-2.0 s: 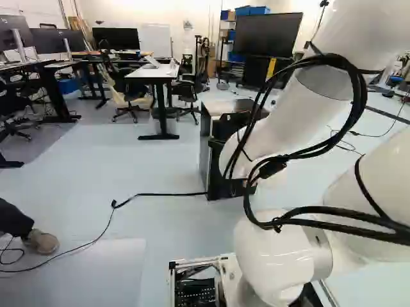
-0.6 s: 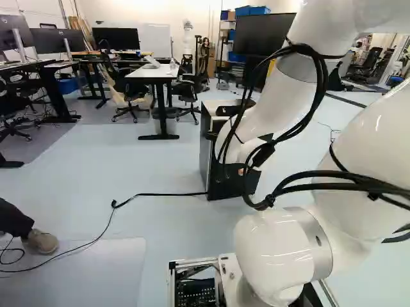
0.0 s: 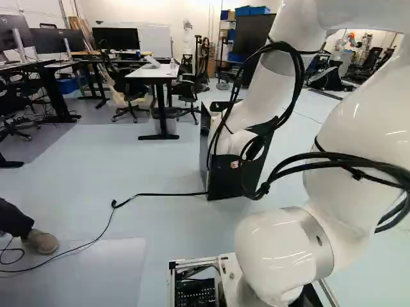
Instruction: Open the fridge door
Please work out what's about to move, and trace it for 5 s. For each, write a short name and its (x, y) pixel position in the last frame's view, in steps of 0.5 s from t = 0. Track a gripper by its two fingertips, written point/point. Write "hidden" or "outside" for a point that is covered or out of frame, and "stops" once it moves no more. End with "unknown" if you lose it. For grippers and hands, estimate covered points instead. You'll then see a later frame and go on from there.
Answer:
robot gripper: (219, 120)/(245, 127) (217, 115)/(238, 128) (214, 113)/(232, 130) (213, 113)/(227, 133) stops

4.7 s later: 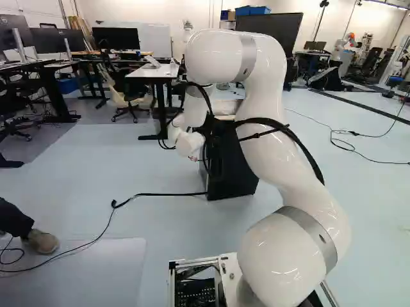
robot gripper: (213, 114)/(223, 134) (215, 115)/(225, 135) (216, 115)/(228, 136) (221, 117)/(233, 138) (226, 119)/(240, 142) (225, 122)/(239, 146) (219, 122)/(232, 145) (214, 120)/(226, 142) (214, 118)/(226, 140) (216, 118)/(228, 139) (218, 117)/(230, 138)

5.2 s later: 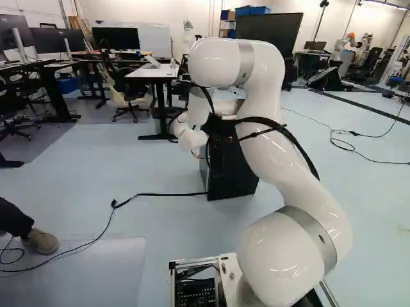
black mini fridge door: (238, 159) (240, 163) (242, 167) (248, 170) (255, 174) (259, 175) (260, 176) (260, 176) (260, 176) (260, 176) (266, 177)
black cable with strap: (115, 207) (115, 207) (115, 207) (115, 207) (116, 208) (117, 209) (118, 209) (118, 209) (118, 209) (118, 209) (123, 210)
robot gripper: (218, 117)/(231, 138) (224, 123)/(238, 145) (230, 129)/(244, 152) (242, 138)/(256, 165) (252, 146)/(266, 177) (259, 150)/(272, 183) (261, 148)/(273, 181) (261, 145)/(272, 178) (260, 141)/(271, 173) (262, 137)/(272, 168) (268, 136)/(278, 167)

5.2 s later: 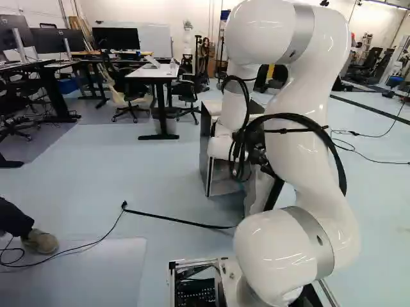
black mini fridge door: (269, 177) (276, 177) (282, 177) (288, 176) (292, 175) (296, 174) stops
black cable with strap: (125, 210) (131, 213) (136, 215) (142, 217) (147, 218) (151, 220) stops
robot gripper: (272, 136)/(281, 166) (281, 134)/(289, 163) (289, 132)/(297, 160) (298, 130)/(305, 158) (305, 129)/(312, 156) (312, 127)/(319, 154) (309, 127)/(315, 154) (302, 127)/(309, 155) (296, 128)/(303, 155) (290, 130)/(297, 159) (286, 132)/(295, 161)

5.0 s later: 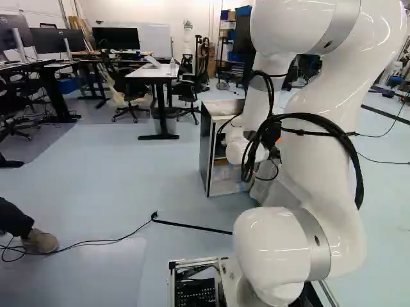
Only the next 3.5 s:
robot gripper: (286, 132)/(295, 161) (285, 131)/(294, 159) (280, 128)/(293, 156) (269, 125)/(288, 150) (252, 124)/(277, 142) (236, 126)/(265, 136) (228, 131)/(260, 135) (226, 135)/(258, 135)

